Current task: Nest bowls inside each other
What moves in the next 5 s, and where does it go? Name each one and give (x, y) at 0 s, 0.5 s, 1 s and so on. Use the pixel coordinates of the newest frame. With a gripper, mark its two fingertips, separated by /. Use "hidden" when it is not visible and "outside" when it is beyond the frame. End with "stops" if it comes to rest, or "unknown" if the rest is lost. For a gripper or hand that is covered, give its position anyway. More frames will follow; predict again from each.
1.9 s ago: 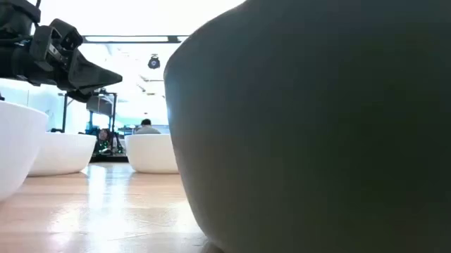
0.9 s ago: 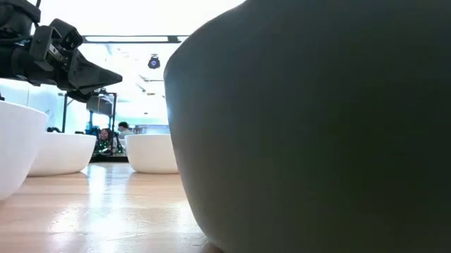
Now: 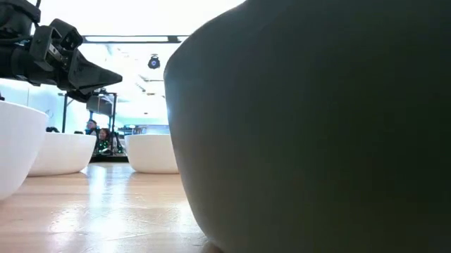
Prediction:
robot's left gripper: (120, 86)/(120, 86) (120, 86)/(120, 86) (120, 86)/(120, 86) (120, 86)/(120, 86) (120, 86)/(120, 86) (120, 86)/(120, 86) (121, 80)/(121, 80) (112, 2)/(112, 2) (145, 11)/(145, 11) (182, 38)/(182, 38) (191, 15)/(191, 15)
robot's right gripper: (347, 82)/(347, 82) (347, 82)/(347, 82) (347, 82)/(347, 82) (347, 80)/(347, 80) (345, 81)/(345, 81) (343, 68)/(343, 68) (332, 35)/(332, 35) (294, 11)/(294, 11) (291, 75)/(291, 75) (361, 73)/(360, 78) (431, 101)/(432, 107)

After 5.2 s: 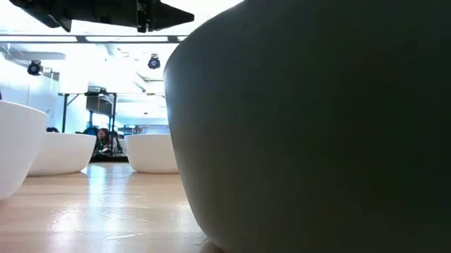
robot's left gripper: (191, 16)/(191, 16) (192, 18)/(192, 18) (192, 18)/(192, 18) (192, 17)/(192, 17) (191, 18)/(191, 18) (190, 26)/(190, 26) stops
robot's right gripper: (431, 103)/(431, 111) (439, 131)/(437, 135) outside (446, 118)/(446, 118) (349, 82)/(349, 82) (324, 94)/(324, 94) (321, 95)/(321, 95) (326, 109)/(326, 109) (330, 122)/(329, 122) (332, 123)/(332, 123) (337, 125)/(334, 125)

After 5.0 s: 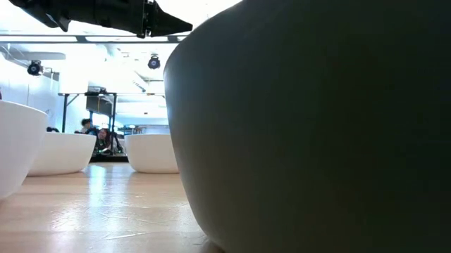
robot's right gripper: (337, 125)/(334, 125) (331, 112)/(319, 111) (334, 115)/(334, 115) (333, 118)/(333, 118) (332, 120)/(332, 120) (334, 121)/(333, 121) (335, 118)/(323, 117) (374, 88)/(364, 92) outside outside outside

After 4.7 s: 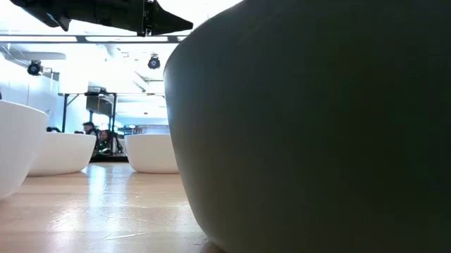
robot's left gripper: (190, 24)/(190, 24) (190, 24)/(190, 24) (190, 24)/(190, 24) (189, 31)/(189, 31) (186, 45)/(186, 45) (186, 45)/(186, 45) (186, 48)/(186, 48) (186, 48)/(186, 48) (184, 54)/(184, 54) (181, 61)/(181, 61) (188, 76)/(188, 76)
robot's right gripper: outside outside outside (328, 20)/(328, 20) (278, 68)/(278, 69) (274, 111)/(274, 111) (275, 116)/(275, 116) (271, 109)/(269, 113) (292, 92)/(290, 95) (297, 4)/(294, 9) (319, 5)/(315, 9)

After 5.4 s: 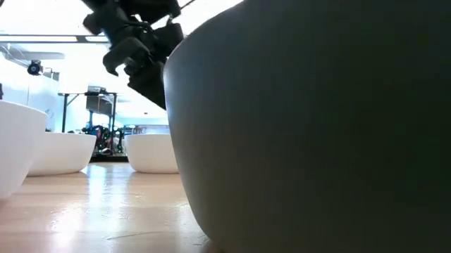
white bowl: (159, 153) (166, 133) (172, 112) (178, 96) hidden hidden hidden hidden hidden hidden hidden
robot's left gripper: (179, 110)/(174, 109) (164, 138)/(149, 135) (143, 144)/(142, 144) (180, 66)/(180, 66) (217, 36)/(217, 36) (232, 42)/(232, 42) (243, 73)/(243, 73) (234, 81)/(234, 81) (244, 79)/(244, 79) (236, 89)/(236, 89) (252, 86)/(235, 88)
robot's right gripper: (317, 5)/(313, 9) (316, 5)/(312, 9) (315, 5)/(312, 9) (314, 9)/(310, 13) (314, 41)/(311, 45) (334, 69)/(333, 73) (336, 71)/(335, 74) stops

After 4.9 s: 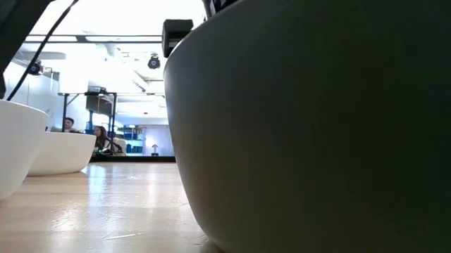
robot's left gripper: (250, 86)/(236, 88) (247, 90)/(234, 92) (234, 96)/(233, 96) (238, 73)/(226, 75) (182, 104)/(172, 103) outside outside outside (155, 2)/(154, 1) outside outside
robot's right gripper: (335, 74)/(334, 76) (335, 74)/(334, 77) (334, 76)/(333, 79) (334, 76)/(333, 79) (331, 73)/(330, 75) (322, 97)/(322, 98) (322, 123)/(324, 123) (322, 152)/(325, 151) (325, 157)/(325, 157) (319, 106)/(319, 106) (304, 65)/(304, 65)

